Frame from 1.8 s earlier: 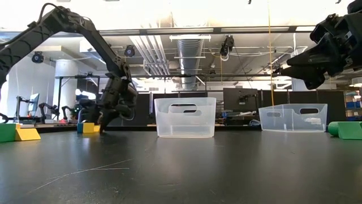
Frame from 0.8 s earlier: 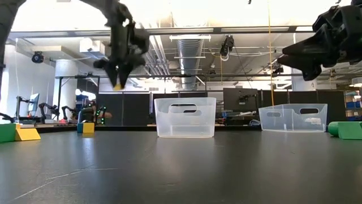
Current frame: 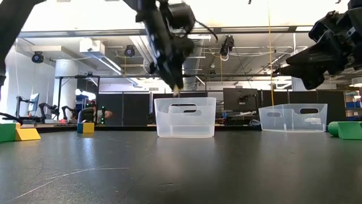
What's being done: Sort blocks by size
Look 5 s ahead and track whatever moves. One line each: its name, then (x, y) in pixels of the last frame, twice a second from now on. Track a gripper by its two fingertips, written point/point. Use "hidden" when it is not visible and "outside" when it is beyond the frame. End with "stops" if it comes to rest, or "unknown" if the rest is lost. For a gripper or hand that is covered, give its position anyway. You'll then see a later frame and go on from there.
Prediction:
yellow triangular block: (176, 90) (184, 114) (180, 124) (180, 128) stops
left gripper: (173, 91)/(180, 89) (182, 116)/(188, 116) (174, 126)/(186, 127) (175, 126)/(186, 127) (174, 118)/(185, 119) (170, 105)/(180, 106) (148, 85)/(156, 87) (107, 106)/(117, 111) (99, 120)/(105, 124) (88, 125)/(92, 126) (88, 125)/(92, 126)
right gripper: (286, 62)/(279, 71) (286, 69)/(280, 78) (286, 77)/(281, 86) (286, 77)/(281, 86) (286, 77)/(281, 86) (286, 77)/(281, 86) (286, 76)/(280, 85) (283, 73)/(278, 82) stops

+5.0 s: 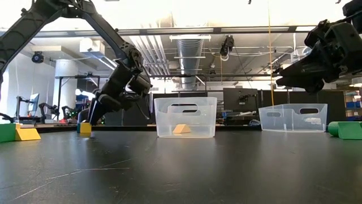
yellow cube: (85, 128) (85, 128) (85, 128) (85, 128) (93, 128) (100, 128) (104, 128) stops
left gripper: (88, 125)/(92, 126) (84, 123)/(88, 125) (95, 119)/(98, 120) (90, 118)/(93, 120) (92, 115)/(95, 117) (94, 112)/(98, 114) (90, 112)/(93, 114) (80, 120)/(84, 121) (80, 122)/(84, 123) (82, 122)/(85, 124) (84, 122)/(87, 124)
right gripper: (280, 73)/(276, 83) (280, 73)/(276, 83) (281, 73)/(276, 83) (285, 86)/(284, 94) (286, 88)/(285, 96) (287, 90)/(285, 98) (287, 93)/(285, 100) (288, 95)/(285, 102) stops

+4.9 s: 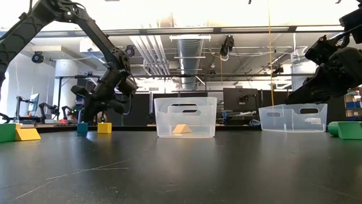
yellow cube: (104, 128) (104, 128) (104, 128) (104, 128) (104, 128) (104, 128) (104, 128) (106, 128) (107, 128) (101, 115) (95, 101)
left gripper: (83, 123)/(87, 124) (87, 121)/(91, 122) (83, 120)/(87, 122) (81, 122)/(85, 123) (86, 122)/(90, 124) (97, 113)/(103, 114) (100, 117)/(115, 118) (102, 126)/(122, 127) (102, 126)/(117, 128) (96, 113)/(109, 116) (91, 100)/(101, 104)
right gripper: (288, 96)/(284, 102) (288, 96)/(284, 102) (287, 101)/(286, 105) (287, 109)/(290, 112) stops

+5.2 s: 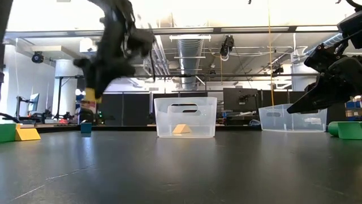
yellow cube: (93, 96) (128, 37) (174, 16) (174, 15) hidden hidden hidden hidden (284, 90) (284, 108) (287, 117)
left gripper: (89, 95)/(98, 99) (135, 31)/(126, 41) (180, 3)/(175, 25) (178, 0)/(175, 24) (178, 0)/(182, 0) (177, 0)/(181, 1) (155, 7)/(162, 15) (131, 26)/(137, 40) (145, 48)/(145, 51) (143, 57)/(142, 61) (135, 65)/(134, 71)
right gripper: (287, 110)/(290, 113) (283, 58)/(285, 61) (253, 23)/(258, 28) (217, 0)/(217, 7) (181, 0)/(184, 0) (182, 0)/(185, 0) (199, 0)/(205, 0) (237, 26)/(248, 25) (279, 92)/(288, 87) (278, 107)/(290, 107) (282, 118)/(293, 119)

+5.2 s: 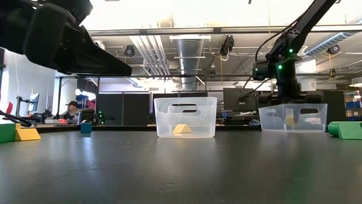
green cube: (6, 133) (6, 133) (6, 133) (6, 133) (6, 133) (6, 133) (6, 133) (6, 133) (6, 133) (10, 123) (64, 79)
left gripper: (132, 69)/(131, 75) (131, 68)/(130, 74) (130, 67)/(130, 74) (132, 67)/(131, 72) (135, 47)/(134, 52) (55, 75)/(61, 79) (9, 98)/(18, 101) (7, 115)/(15, 120) (1, 131)/(8, 137) (3, 126)/(16, 133) (63, 75)/(68, 87)
right gripper: (285, 122)/(296, 122) (281, 122)/(297, 123) (276, 106)/(293, 107) (255, 74)/(269, 75) (231, 48)/(242, 50) (245, 36)/(252, 43) (253, 28)/(257, 37) (252, 28)/(257, 37) (253, 30)/(257, 39) (255, 34)/(258, 41) (239, 28)/(242, 37)

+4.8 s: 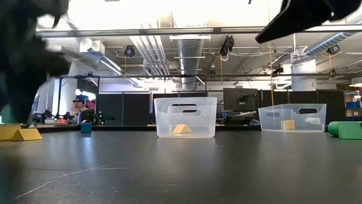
green cube: (14, 114) (139, 27) (177, 1) (183, 1) hidden hidden hidden (288, 89) (292, 112) (290, 117) (289, 122)
left gripper: (5, 114)/(23, 123) (152, 17)/(135, 32) (182, 0)/(183, 6) (185, 0)/(186, 4) (178, 0)/(179, 0) (157, 0)/(160, 0) (117, 0)/(121, 19) (124, 2)/(124, 7) stops
right gripper: (256, 38)/(260, 42) (215, 12)/(215, 28) (188, 9)/(191, 13) (182, 0)/(191, 0) (178, 0)/(189, 0) outside (223, 0)/(235, 0) (283, 90)/(293, 86) (286, 113)/(297, 112) (282, 113)/(297, 112) (279, 113)/(296, 113)

